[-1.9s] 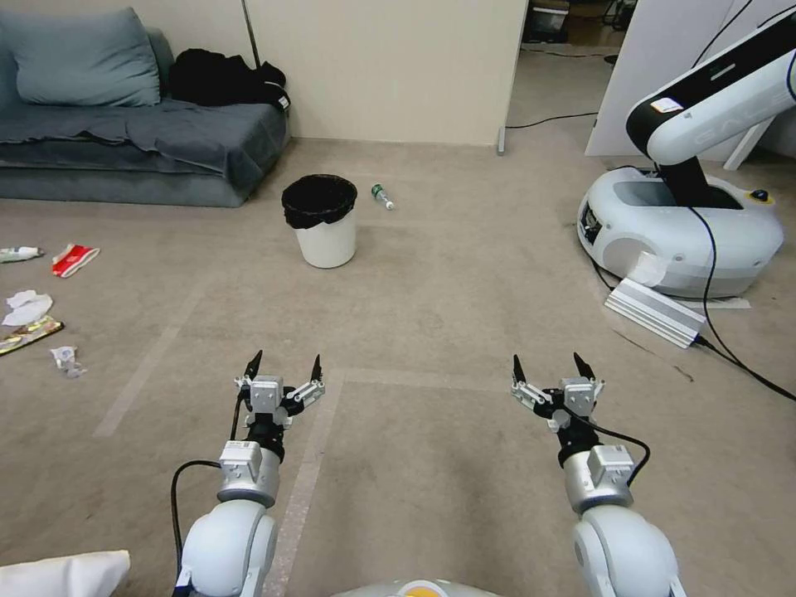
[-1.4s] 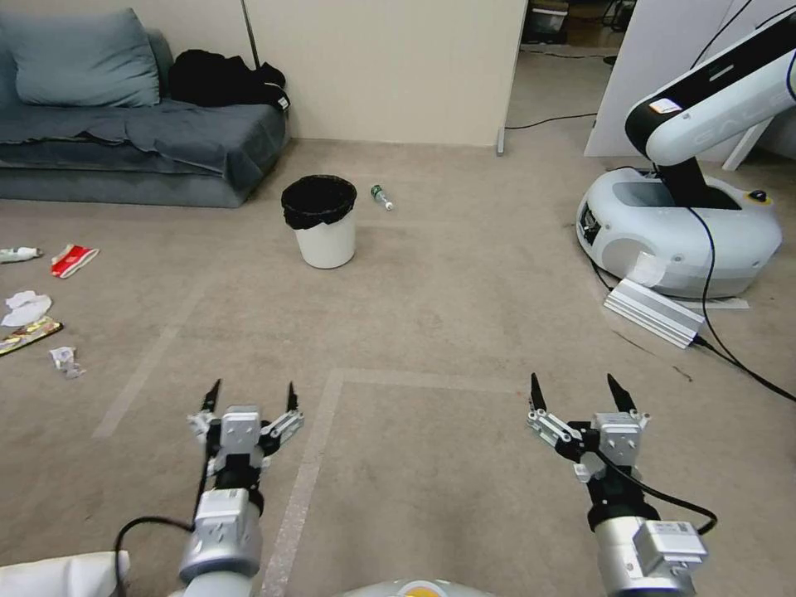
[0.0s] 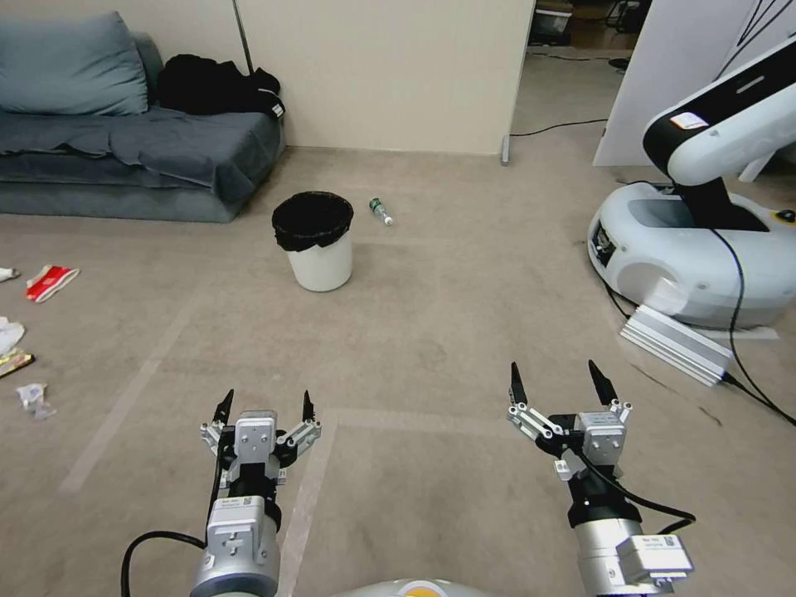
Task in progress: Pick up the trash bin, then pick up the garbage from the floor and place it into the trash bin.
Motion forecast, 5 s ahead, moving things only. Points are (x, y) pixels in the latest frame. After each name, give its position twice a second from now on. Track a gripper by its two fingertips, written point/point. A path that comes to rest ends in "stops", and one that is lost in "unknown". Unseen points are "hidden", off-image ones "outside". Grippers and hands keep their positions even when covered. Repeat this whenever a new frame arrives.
white trash bin with black liner: (315, 240) (306, 270) (296, 301) (287, 331) (272, 368) (262, 402) (257, 420) stops
clear plastic bottle with green label: (381, 211) (379, 232) (378, 252) (377, 272) (374, 295) (374, 315) (374, 326) stops
robot's left gripper: (233, 394)/(306, 392) (236, 392)/(309, 392) (210, 387)/(287, 385) (206, 390)/(284, 387) (205, 393)/(283, 389) (209, 396)/(286, 392) (203, 393)/(280, 388) (118, 375)/(202, 358) (121, 403)/(195, 380) (167, 413)/(229, 389) (154, 419)/(214, 394)
robot's right gripper: (589, 365)/(514, 367) (588, 366)/(514, 368) (587, 366)/(513, 368) (587, 366)/(513, 368) (589, 366)/(515, 366) (589, 363)/(515, 363) (585, 359)/(509, 363) (585, 360)/(511, 362) (573, 358)/(501, 364) (562, 360)/(491, 367) (562, 362)/(492, 370)

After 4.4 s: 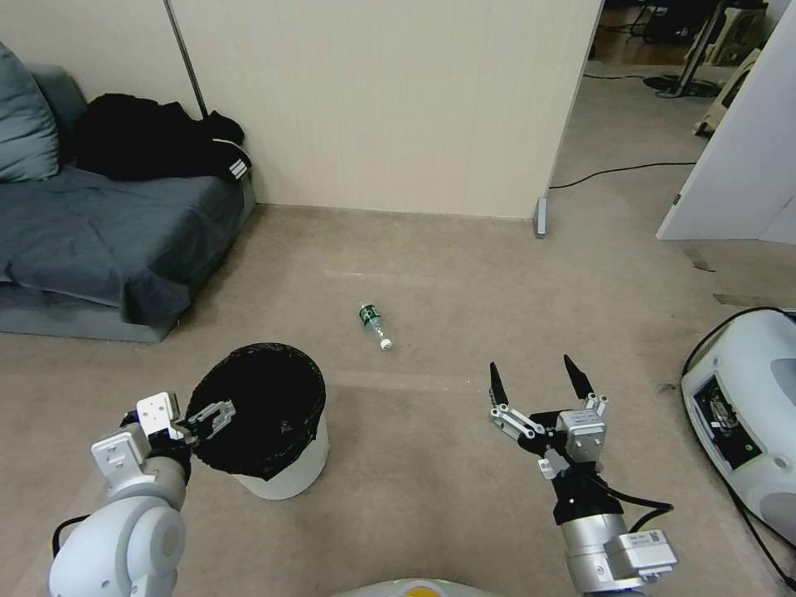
white trash bin with black liner: (257, 420) (257, 420) (257, 420) (257, 421) (258, 424) (259, 428) (275, 432) (306, 466) (295, 450) (291, 445) (290, 442)
robot's left gripper: (163, 415)/(226, 391) (155, 415)/(216, 391) (166, 430)/(222, 406) (192, 431)/(220, 417) (200, 437)/(202, 435) (196, 424)/(197, 424) (200, 412)/(201, 412) (232, 442)/(233, 442) (218, 426)/(219, 426) stops
robot's right gripper: (564, 360)/(493, 367) (562, 361)/(491, 369) (561, 364)/(491, 373) (555, 366)/(486, 375) (548, 365)/(479, 374) (556, 363)/(485, 370) (560, 359)/(488, 366) (574, 356)/(500, 362) (575, 337)/(510, 339) (565, 338)/(502, 343) (566, 337)/(502, 342)

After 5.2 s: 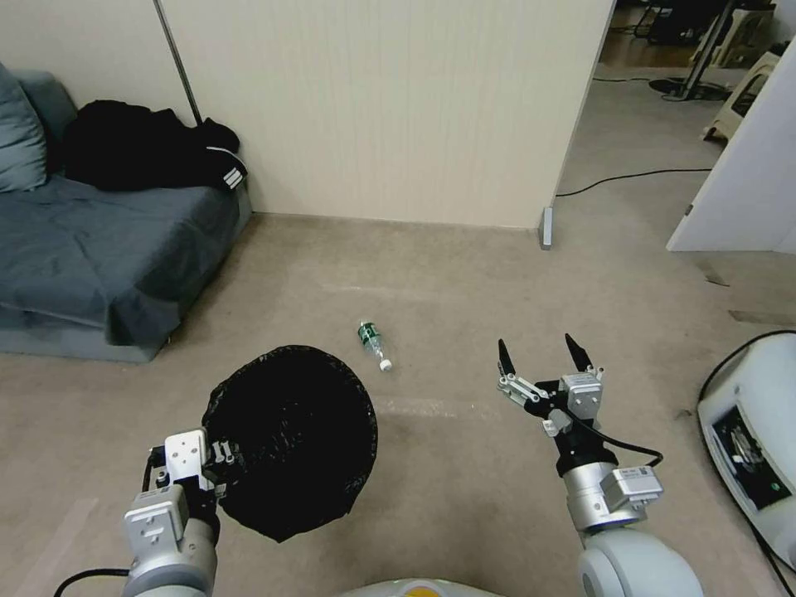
white trash bin with black liner: (290, 442) (288, 438) (286, 435) (290, 433) (294, 433) (296, 434) (299, 434) (301, 434) (304, 433) (301, 434) (300, 440)
clear plastic bottle with green label: (373, 343) (372, 369) (371, 398) (369, 404) (386, 402) (427, 402) (436, 402) stops
robot's left gripper: (215, 423)/(216, 423) (215, 420)/(216, 420) (212, 416)/(214, 416) (216, 414)/(217, 414) (219, 414)/(220, 414) (221, 415)/(222, 415) (226, 415)/(227, 415) (228, 414)/(229, 413) (232, 412)/(233, 411) (229, 415)/(230, 415) (230, 420)/(231, 419)
robot's right gripper: (566, 338)/(502, 343) (563, 334)/(499, 340) (561, 338)/(497, 344) (566, 336)/(499, 344) (565, 336)/(498, 344) (564, 336)/(498, 345) (565, 336)/(499, 344) (566, 334)/(499, 343) (562, 308)/(498, 317) (486, 322)/(435, 333) (446, 352)/(405, 367)

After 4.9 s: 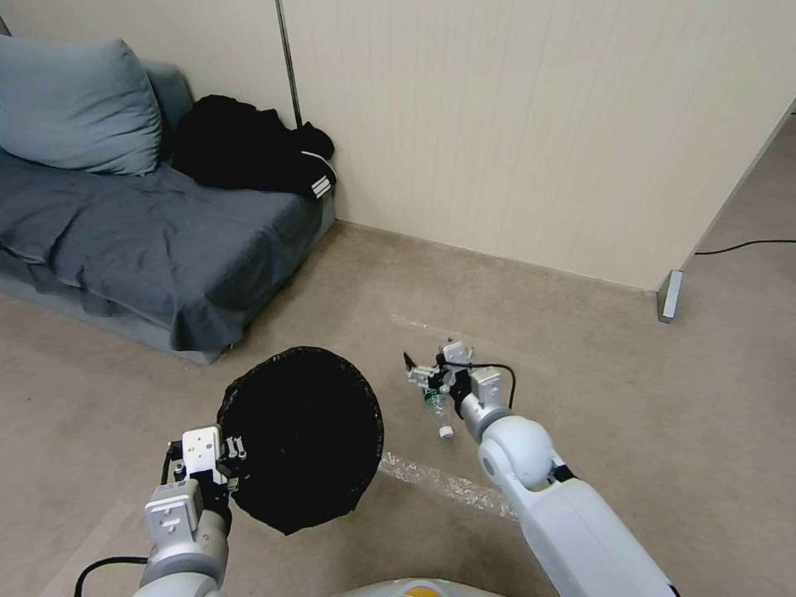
white trash bin with black liner: (300, 439) (302, 444) (305, 445) (314, 448) (320, 451) (320, 453) (326, 459) stops
clear plastic bottle with green label: (437, 402) (437, 402) (436, 402) (435, 402) (434, 394) (432, 376) (391, 307) (334, 375) (322, 414) (330, 409) (328, 449)
robot's left gripper: (229, 419)/(230, 419) (232, 422)/(233, 422) (235, 422)/(236, 422) (247, 423)/(248, 423) (254, 426)/(255, 426) (253, 426)/(254, 425) (258, 433)/(259, 433) (260, 433)/(261, 433) (258, 430)/(259, 430) (259, 428)/(260, 428) (265, 429)/(266, 429)
robot's right gripper: (447, 345)/(405, 359) (454, 369)/(417, 384) (460, 391)/(424, 405) (453, 401)/(419, 416) (435, 404)/(420, 411) (434, 397)/(426, 400) (390, 309)/(380, 316) (306, 387)/(295, 401) (324, 417)/(314, 430) (339, 403)/(316, 436) (357, 391)/(316, 450)

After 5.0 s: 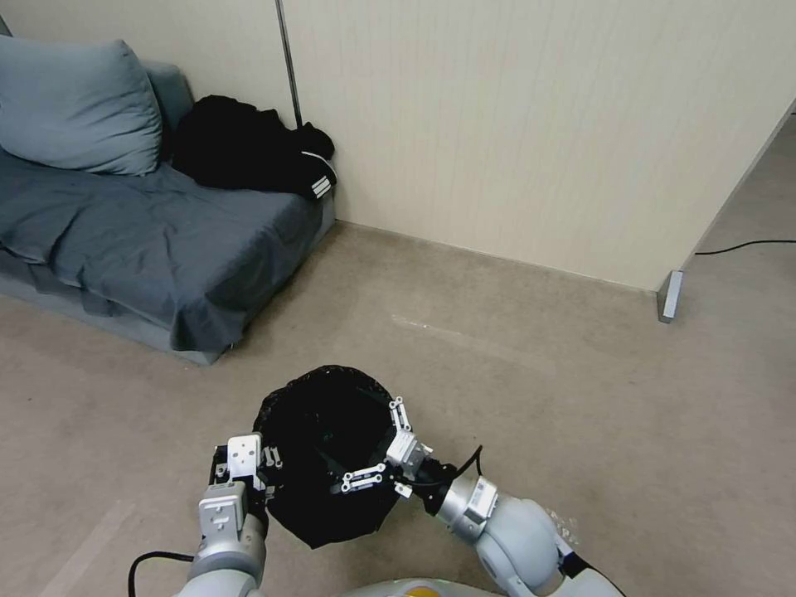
white trash bin with black liner: (331, 455) (323, 453) (316, 451) (313, 449) (305, 449) (301, 455) (297, 458) (293, 459) (292, 458) (289, 456) (283, 453)
clear plastic bottle with green label: (328, 449) (322, 450) (317, 450) (315, 447) (305, 446) (300, 452) (295, 455) (292, 456) (291, 454) (289, 450) (285, 446)
robot's left gripper: (265, 429)/(266, 429) (261, 433)/(262, 433) (248, 427)/(249, 427) (246, 426)/(247, 426) (236, 425)/(237, 425) (232, 427)/(233, 427) (227, 430)/(228, 430) (222, 429)/(223, 429) (223, 427)/(223, 427) (222, 424)/(222, 424) (213, 424)/(213, 424)
robot's right gripper: (357, 391)/(316, 450) (424, 308)/(366, 353) (566, 317)/(498, 326) (565, 336)/(502, 342) (563, 334)/(500, 344) (552, 341)/(491, 354) (550, 338)/(489, 351) (547, 338)/(487, 351) (542, 337)/(482, 352) (540, 335)/(480, 350) (532, 333)/(473, 348)

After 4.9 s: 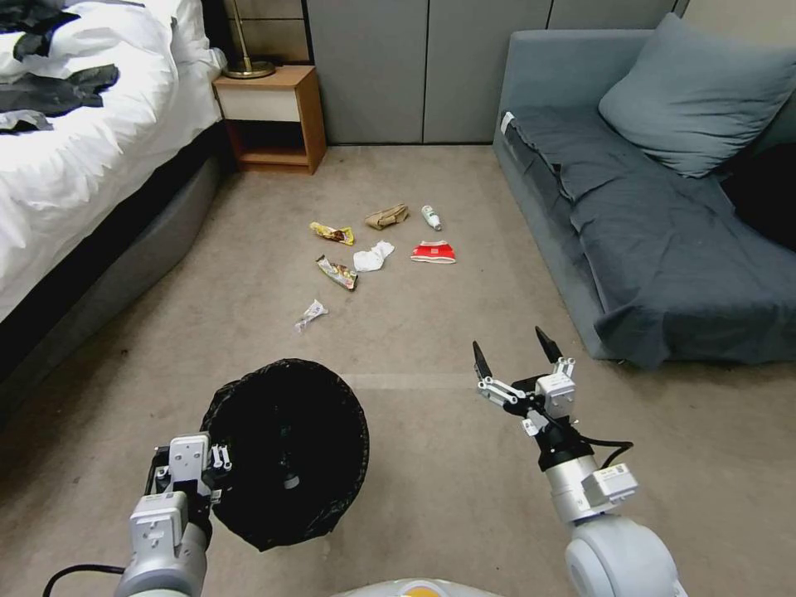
white trash bin with black liner: (285, 453) (275, 453) (272, 451) (274, 450) (275, 449) (275, 448) (275, 447) (276, 447) (275, 447) (269, 450) (271, 455)
clear plastic bottle with green label: (287, 446) (277, 446) (274, 444) (275, 443) (275, 442) (275, 441) (275, 440) (275, 440) (275, 439) (270, 446) (271, 451)
robot's right gripper: (536, 331)/(476, 345) (528, 336)/(469, 351) (528, 335)/(469, 350) (529, 334)/(469, 349) (528, 335)/(469, 351) (526, 336)/(467, 352) (525, 338)/(466, 354) (519, 337)/(460, 357) (512, 326)/(456, 349) (468, 338)/(433, 375) (456, 375)/(443, 420)

